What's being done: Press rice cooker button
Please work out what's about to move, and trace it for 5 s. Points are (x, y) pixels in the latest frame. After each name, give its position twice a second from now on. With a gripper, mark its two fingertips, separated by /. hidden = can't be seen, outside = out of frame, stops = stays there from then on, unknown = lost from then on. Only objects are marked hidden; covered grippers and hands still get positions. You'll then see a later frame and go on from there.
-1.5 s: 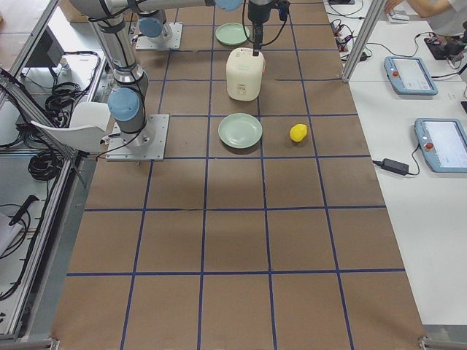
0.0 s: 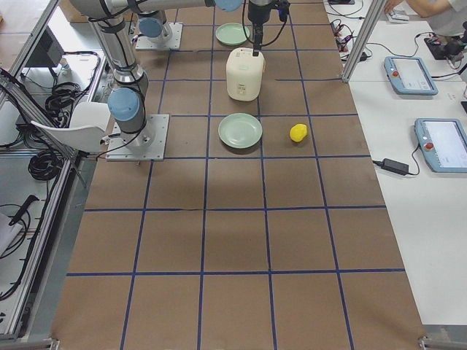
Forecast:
black robot gripper: (255, 56)/(256, 55) (254, 56)/(254, 54) (252, 55)/(252, 54) (248, 54)/(249, 53) (242, 53)/(242, 52) (243, 60)/(244, 58) (243, 63)/(244, 61) (243, 65)/(243, 63) (242, 67)/(242, 65) (242, 68)/(242, 66) (247, 62)/(248, 61)

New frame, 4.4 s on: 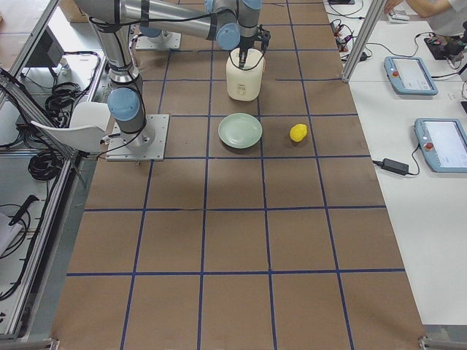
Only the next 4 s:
cream rice cooker: (245, 74) (245, 74) (245, 73) (245, 69) (245, 63) stops
black robot gripper: (241, 69)/(242, 67) (247, 63)/(247, 62) (253, 57)/(253, 56) (260, 53)/(261, 51) (265, 51)/(265, 50) (263, 54)/(263, 53) (261, 55)/(262, 54) stops

